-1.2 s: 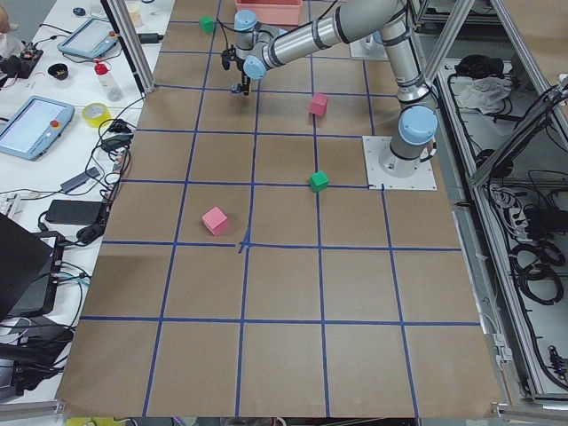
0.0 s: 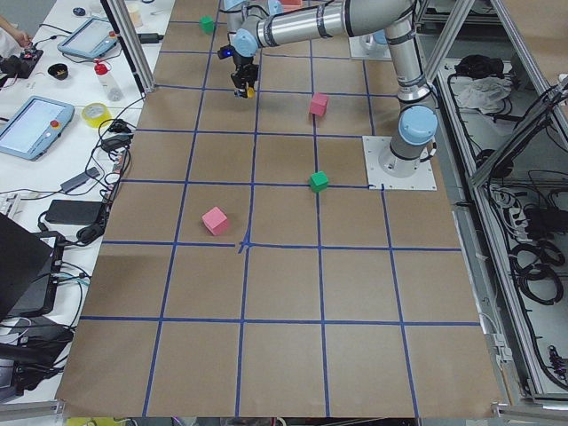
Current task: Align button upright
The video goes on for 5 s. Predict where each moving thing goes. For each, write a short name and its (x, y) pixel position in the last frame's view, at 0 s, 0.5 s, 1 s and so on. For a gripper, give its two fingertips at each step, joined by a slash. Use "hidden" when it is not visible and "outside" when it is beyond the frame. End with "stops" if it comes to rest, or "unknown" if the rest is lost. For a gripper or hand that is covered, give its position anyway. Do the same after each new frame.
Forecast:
yellow-capped push button: (245, 92) (247, 101) (250, 110) (248, 115) (241, 117) (239, 122) (240, 127) (240, 129) (240, 128) (240, 127) (243, 120)
robot's left gripper: (246, 99)/(252, 95) (247, 107)/(255, 106) (248, 114)/(257, 114) (244, 118)/(254, 119) (235, 118)/(246, 120) (232, 122)/(242, 125) (234, 127)/(244, 129) (234, 128)/(244, 131) (234, 129)/(244, 131) (234, 127)/(244, 129) (239, 113)/(248, 116)

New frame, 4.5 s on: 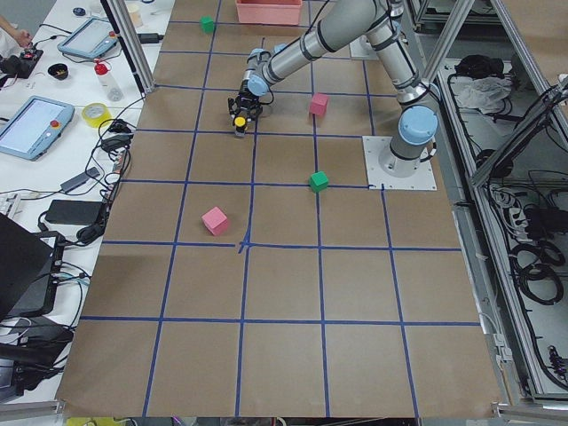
yellow-capped push button: (240, 127) (244, 119) (248, 112) (252, 104) stops
robot's left gripper: (234, 126)/(244, 128) (239, 112)/(249, 115) (246, 104)/(255, 108) (246, 103)/(255, 107) (245, 102)/(255, 107) (240, 90)/(258, 99) (234, 85)/(255, 93) (225, 87)/(247, 91) (233, 68)/(251, 67) (259, 68)/(263, 56) (268, 71)/(267, 54)

